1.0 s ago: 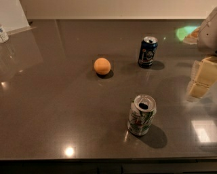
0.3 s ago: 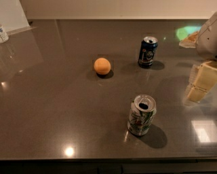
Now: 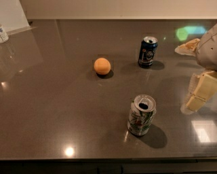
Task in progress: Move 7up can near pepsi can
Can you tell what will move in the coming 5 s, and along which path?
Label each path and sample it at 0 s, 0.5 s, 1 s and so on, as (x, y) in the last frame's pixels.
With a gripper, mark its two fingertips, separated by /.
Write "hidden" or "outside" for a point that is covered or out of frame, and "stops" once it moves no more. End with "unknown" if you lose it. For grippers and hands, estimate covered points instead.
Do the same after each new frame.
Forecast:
silver and green 7up can: (142, 115) (142, 115) (142, 115) (142, 115) (142, 115) (144, 112) (150, 102) (160, 83) (165, 69) (164, 63) (163, 58)
robot gripper: (175, 51)/(184, 111) (163, 61)/(175, 125) (151, 70)/(164, 135) (144, 75)/(158, 141) (139, 86)/(148, 135) (137, 93)/(142, 123) (145, 85)/(147, 109) (156, 67)/(156, 87) (164, 54)/(160, 69) (164, 49)/(159, 63) (164, 44)/(158, 57)

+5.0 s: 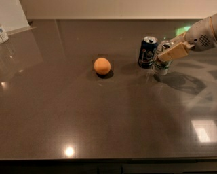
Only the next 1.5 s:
robot gripper: (164, 44)/(158, 57) (167, 43)/(158, 62) (170, 41)/(158, 66) (172, 40)/(158, 69)

